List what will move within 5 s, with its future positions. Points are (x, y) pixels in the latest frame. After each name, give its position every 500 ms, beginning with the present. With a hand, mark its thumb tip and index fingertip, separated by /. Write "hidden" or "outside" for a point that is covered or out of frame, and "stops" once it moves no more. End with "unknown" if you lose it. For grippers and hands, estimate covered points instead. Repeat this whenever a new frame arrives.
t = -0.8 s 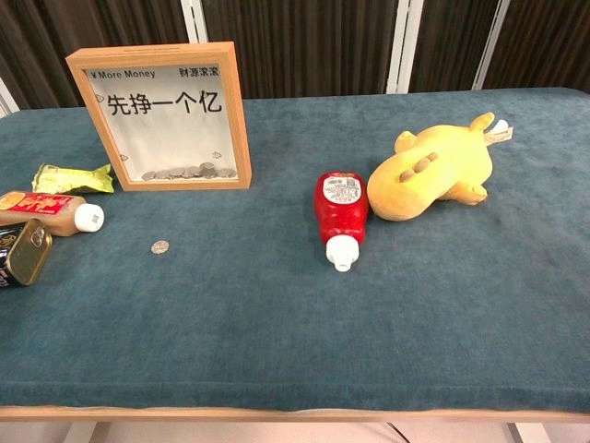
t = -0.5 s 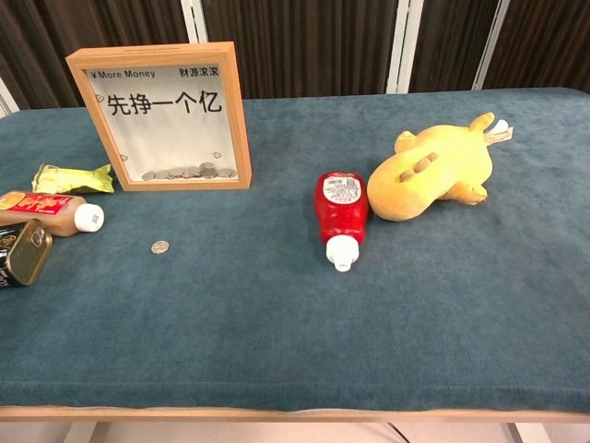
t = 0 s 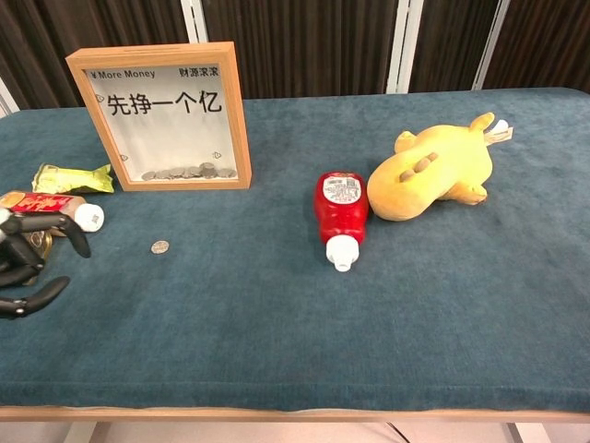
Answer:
silver coin: (160, 247) (160, 247) (160, 247) (160, 247) (160, 247) (158, 247) (157, 244) (159, 238) (121, 131) (86, 25) hidden
left robot hand: (67, 280)/(87, 255) (113, 266)/(127, 244) (150, 257)/(160, 238) (150, 259)/(160, 246) (152, 255)/(163, 245) (152, 250)/(160, 244) (154, 246)/(158, 242) (155, 236)/(162, 236) (115, 129)/(122, 130) (80, 27)/(87, 23) (111, 7)/(118, 3)

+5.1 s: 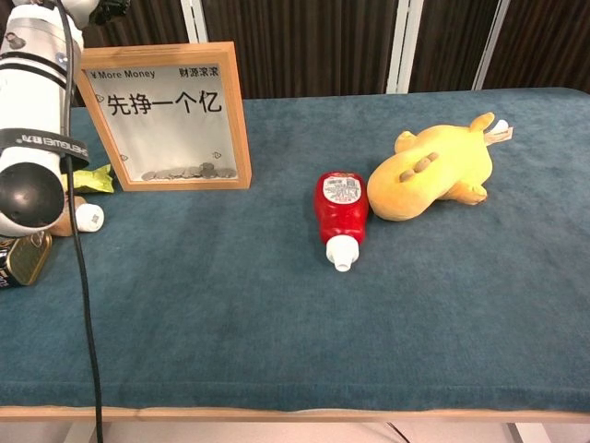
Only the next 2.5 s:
left robot hand: (120, 7)/(127, 3) (146, 38)/(153, 31) (152, 44)/(158, 34) (150, 45)/(156, 20) (153, 33)/(159, 13) outside

